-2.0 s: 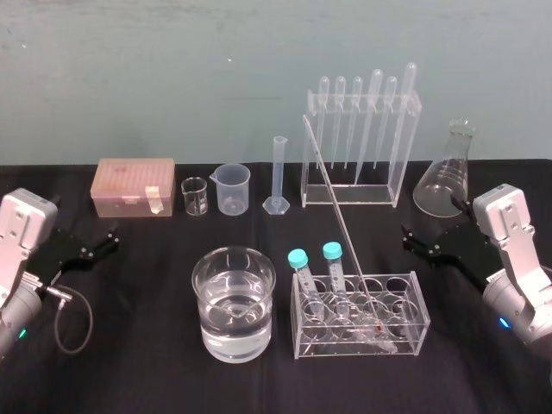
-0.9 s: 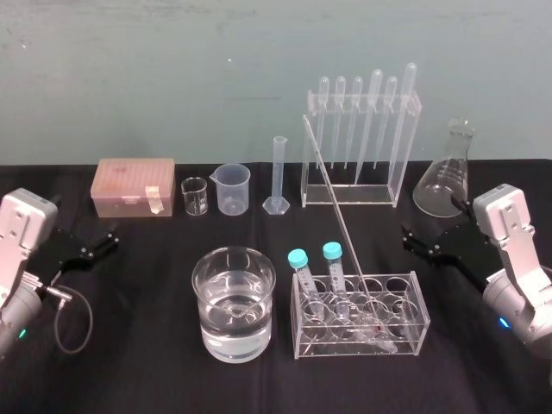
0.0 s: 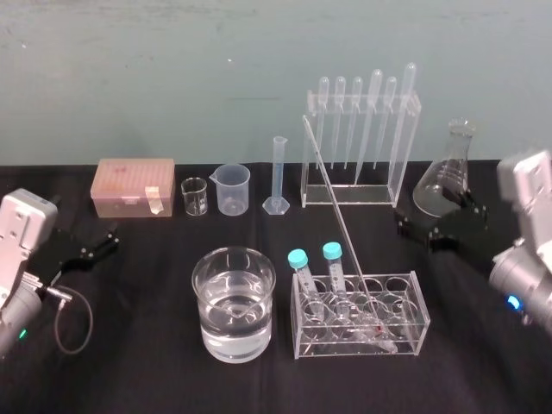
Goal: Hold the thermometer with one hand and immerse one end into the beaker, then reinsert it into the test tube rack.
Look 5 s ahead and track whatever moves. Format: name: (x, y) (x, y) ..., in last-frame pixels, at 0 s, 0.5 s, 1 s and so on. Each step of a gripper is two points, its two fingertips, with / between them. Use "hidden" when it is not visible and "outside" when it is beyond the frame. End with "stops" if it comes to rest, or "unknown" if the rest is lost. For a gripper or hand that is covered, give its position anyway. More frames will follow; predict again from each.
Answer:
glass thermometer with red tip: (343, 224) (343, 224) (343, 224) (343, 224) (343, 224) (343, 225) (342, 225) (342, 202) (360, 162) (366, 103) (296, 82)
robot's right gripper: (389, 209)/(434, 188) (351, 169)/(386, 152) (300, 180)/(334, 156) (284, 187)/(319, 160) (286, 184)/(316, 161) (295, 178)/(309, 167) (304, 174)/(307, 172) (306, 160)/(309, 158) (338, 113)/(341, 110) (360, 34)/(364, 32) outside

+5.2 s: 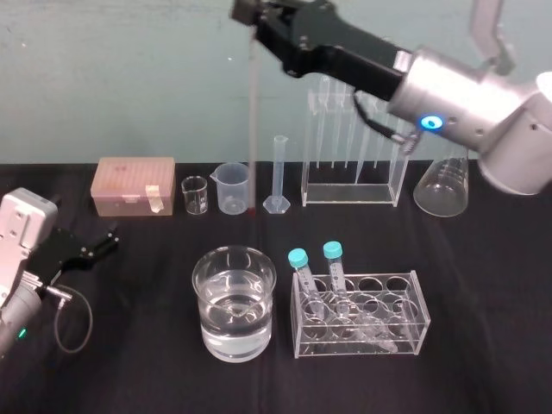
glass thermometer with red tip: (253, 86) (205, 151) (212, 207) (214, 218) (216, 226) (219, 228) stops
robot's right gripper: (219, 3)/(222, 0) (171, 107)/(172, 103) (179, 168)/(181, 164) (182, 177)/(184, 174) (182, 179)/(183, 175) (186, 183)/(187, 180) stops

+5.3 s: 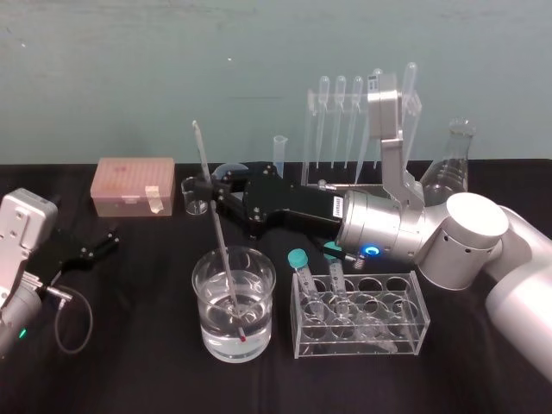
glass thermometer with red tip: (219, 231) (219, 231) (220, 231) (221, 230) (220, 229) (221, 230) (221, 231) (221, 228) (234, 174) (262, 53) (309, 94)
robot's right gripper: (186, 187)/(187, 183) (187, 187)/(188, 184) (188, 187)/(189, 184) (190, 185)/(192, 181) (190, 185)/(191, 181) (190, 186)/(192, 183) (190, 186)/(192, 183) (190, 187)/(192, 183) (196, 145)/(197, 141) outside outside

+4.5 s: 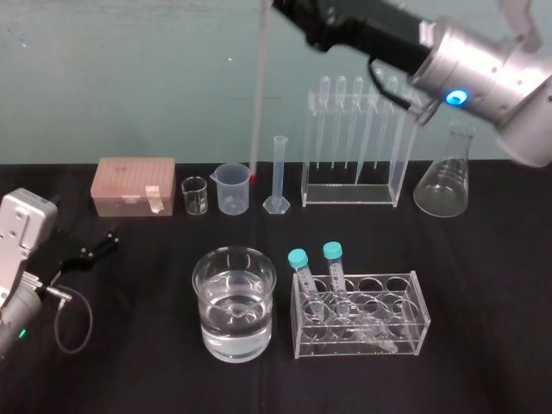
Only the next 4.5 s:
glass thermometer with red tip: (262, 53) (309, 94) (356, 134) (379, 170) (367, 197) (367, 215) (366, 222) (347, 224) (342, 224) (342, 224)
robot's right gripper: outside outside (377, 92)/(379, 89) (360, 116)/(362, 113) (346, 152)/(348, 150) (343, 169)/(346, 166) (340, 169)/(342, 167) (333, 172)/(343, 163) (325, 178)/(349, 155) (397, 184)/(443, 169)

